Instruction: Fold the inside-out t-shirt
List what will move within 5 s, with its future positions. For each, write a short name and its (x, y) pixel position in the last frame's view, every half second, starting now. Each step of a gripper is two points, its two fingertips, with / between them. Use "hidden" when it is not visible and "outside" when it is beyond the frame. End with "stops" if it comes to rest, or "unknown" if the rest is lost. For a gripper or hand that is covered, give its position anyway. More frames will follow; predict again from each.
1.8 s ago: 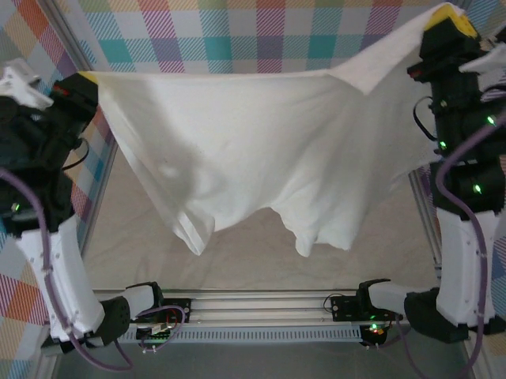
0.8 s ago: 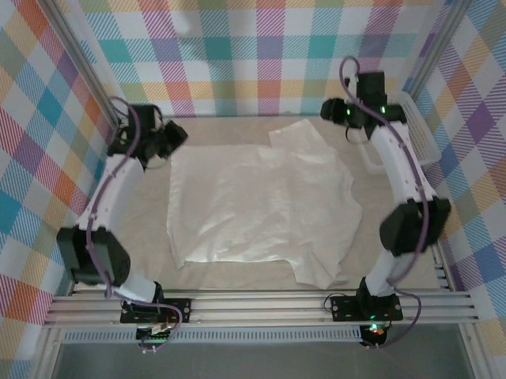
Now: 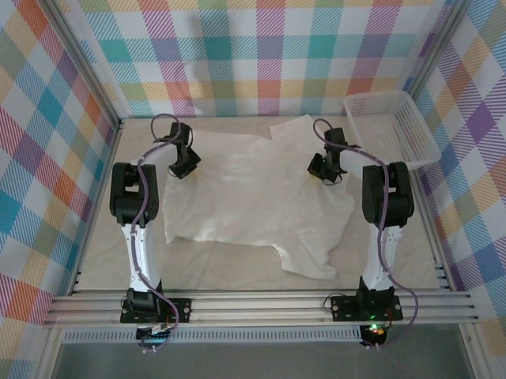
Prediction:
white t-shirt: (263, 193) (259, 183) (259, 183) (259, 183) (259, 183) (260, 182) (262, 181) stops
robot's left gripper: (190, 170)/(190, 170) (173, 158)/(179, 152) (162, 225)/(173, 216) (162, 237)/(172, 232) (166, 235)/(171, 233) (159, 223)/(159, 223) (156, 201)/(156, 201) (155, 194)/(162, 190) (170, 187)/(179, 183) (167, 188)/(167, 188) (166, 196)/(168, 193)
robot's right gripper: (313, 174)/(313, 174) (328, 170)/(329, 170) (331, 231)/(334, 233) (333, 219)/(333, 219) (333, 219)/(333, 219) (339, 217)/(339, 217) (345, 215)/(345, 215) stops

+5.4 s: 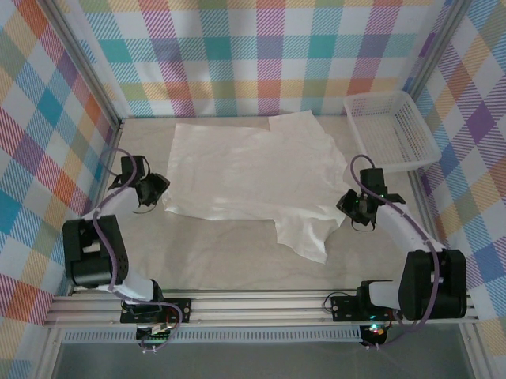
white t-shirt: (262, 178) (262, 178) (262, 178) (262, 180) (263, 187) (263, 191) (261, 182) stops
robot's left gripper: (159, 192)/(164, 185) (165, 194)/(171, 187) (165, 189)/(169, 185) (165, 194)/(165, 193) (151, 198)/(151, 198) (151, 229)/(151, 229) (158, 193)/(158, 193) (160, 194)/(161, 193) (155, 179)/(165, 170) (185, 195)/(197, 190) (184, 202)/(197, 197)
robot's right gripper: (342, 206)/(348, 210) (340, 210)/(344, 213) (341, 209)/(341, 209) (341, 209)/(341, 209) (350, 214)/(350, 214) (351, 217)/(351, 217) (347, 190)/(347, 190) (343, 186)/(343, 186) (344, 192)/(353, 200) (319, 223)/(319, 223) (309, 189)/(317, 193)

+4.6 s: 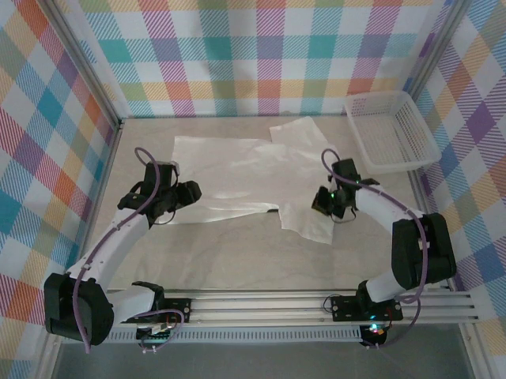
white t-shirt: (261, 178) (261, 178) (261, 178) (258, 174) (256, 177) (254, 181) (251, 211) (251, 217) stops
robot's left gripper: (185, 196)/(197, 191) (187, 202)/(201, 197) (200, 207)/(224, 203) (198, 206)/(223, 202) (198, 195)/(218, 190) (189, 193)/(189, 193) (176, 242)/(177, 241) (168, 193)/(187, 185) (162, 198)/(186, 188) (147, 189)/(169, 173) (158, 186)/(170, 177)
robot's right gripper: (314, 208)/(314, 208) (315, 211)/(324, 215) (319, 233)/(330, 239) (315, 209)/(316, 209) (325, 168)/(330, 172) (341, 196)/(341, 197) (343, 237)/(344, 238) (324, 169)/(331, 170) (317, 172)/(322, 172) (322, 166)/(323, 166) (324, 161)/(324, 161)

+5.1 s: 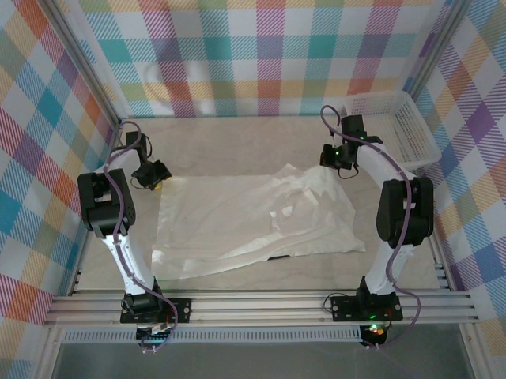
white t-shirt: (252, 221) (252, 221) (252, 221) (252, 224) (251, 227) (251, 230) (252, 233) stops
robot's left gripper: (161, 184)/(168, 179) (163, 180)/(172, 176) (166, 178)/(166, 178) (159, 179)/(159, 179) (154, 201)/(154, 201) (151, 206)/(151, 205) (151, 216)/(163, 206) (173, 208)/(196, 197) (175, 211)/(199, 200) (183, 207)/(207, 198) (191, 207)/(209, 200)
robot's right gripper: (323, 161)/(323, 162) (322, 163)/(322, 163) (322, 164)/(322, 164) (328, 166)/(328, 166) (339, 188)/(339, 188) (346, 184)/(346, 184) (339, 187)/(348, 192) (284, 184)/(298, 184) (304, 192)/(304, 192) (320, 211)/(333, 216) (327, 201)/(340, 205)

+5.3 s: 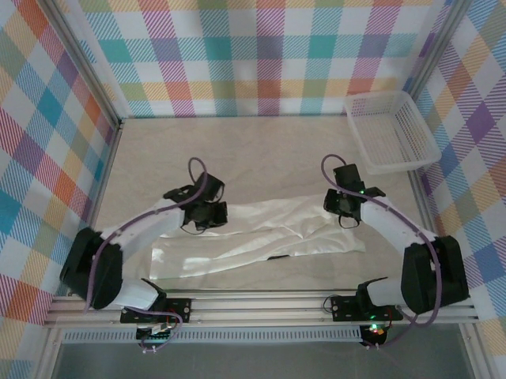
white t-shirt: (251, 235) (254, 213) (249, 195) (241, 198) (241, 201) (241, 201) (240, 201) (239, 202) (238, 202) (238, 202) (238, 209)
robot's left gripper: (221, 220)/(221, 220) (225, 218)/(225, 217) (242, 155)/(242, 155) (225, 154)/(234, 151) (205, 218)/(219, 209) (211, 248)/(230, 236) (219, 251)/(237, 238) (222, 253)/(236, 244) (216, 256)/(230, 248) (221, 253)/(231, 248) (226, 258)/(226, 258)
robot's right gripper: (330, 203)/(337, 206) (319, 218)/(320, 219) (285, 216)/(287, 217) (254, 213)/(260, 213) (276, 234)/(287, 237) (273, 228)/(286, 231) (270, 229)/(278, 231) (265, 233)/(274, 235) (264, 235)/(272, 237) (263, 235)/(272, 238) (273, 246)/(273, 246)

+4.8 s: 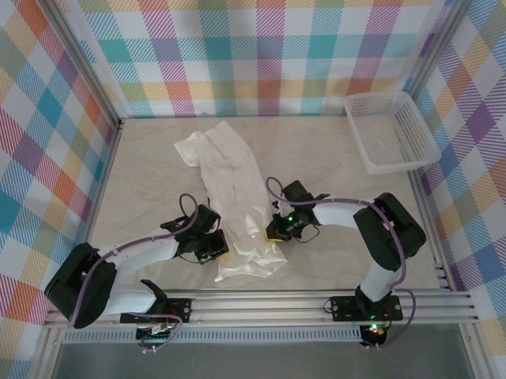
white t-shirt: (238, 202) (234, 205) (227, 189) (225, 179) (225, 172) (231, 182) (240, 211) (245, 230) stops
robot's left gripper: (226, 252)/(226, 252) (222, 270)/(222, 270) (202, 190)/(202, 190) (188, 158)/(190, 157) (177, 168)/(188, 159) (207, 208)/(212, 206) (213, 260)/(222, 255) (203, 250)/(218, 241) (210, 240)/(212, 239) (214, 196)/(214, 196) (187, 184)/(194, 173)
robot's right gripper: (267, 239)/(268, 239) (275, 255)/(276, 255) (250, 174)/(250, 174) (236, 143)/(240, 143) (261, 155)/(274, 157) (257, 180)/(259, 180) (274, 240)/(281, 241) (268, 219)/(278, 221) (259, 221)/(261, 221) (256, 189)/(258, 190) (272, 175)/(282, 180)

